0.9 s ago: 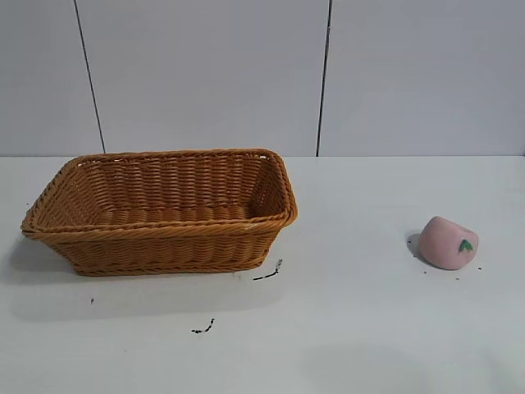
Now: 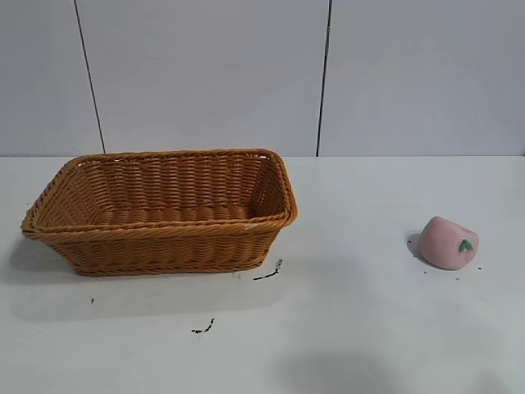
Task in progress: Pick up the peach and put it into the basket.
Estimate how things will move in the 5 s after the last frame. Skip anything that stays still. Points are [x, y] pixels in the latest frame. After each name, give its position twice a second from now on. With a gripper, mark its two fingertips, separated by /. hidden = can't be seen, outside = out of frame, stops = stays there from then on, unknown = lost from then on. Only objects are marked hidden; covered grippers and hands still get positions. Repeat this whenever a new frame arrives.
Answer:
pink peach with green leaf: [448, 243] [448, 243] [448, 243] [448, 243] [448, 243] [448, 240] [452, 182] [392, 91] [262, 101] [202, 159] [200, 198]
black robot gripper: outside outside outside [428, 199]/[506, 195] [415, 232]/[490, 227] [429, 242]/[473, 234] [445, 185]/[467, 172] [385, 93]/[407, 79] [256, 104]/[276, 90] [185, 142]/[220, 128] [165, 146]/[227, 132]

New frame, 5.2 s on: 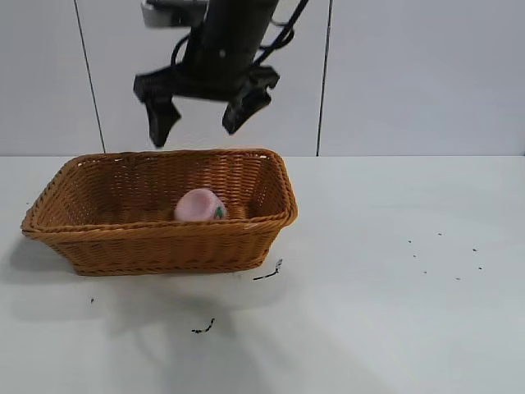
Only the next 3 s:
black robot gripper: [158, 147]/[230, 133] [292, 86]/[359, 84] [390, 87]/[461, 87] [405, 79]/[481, 79] outside outside outside

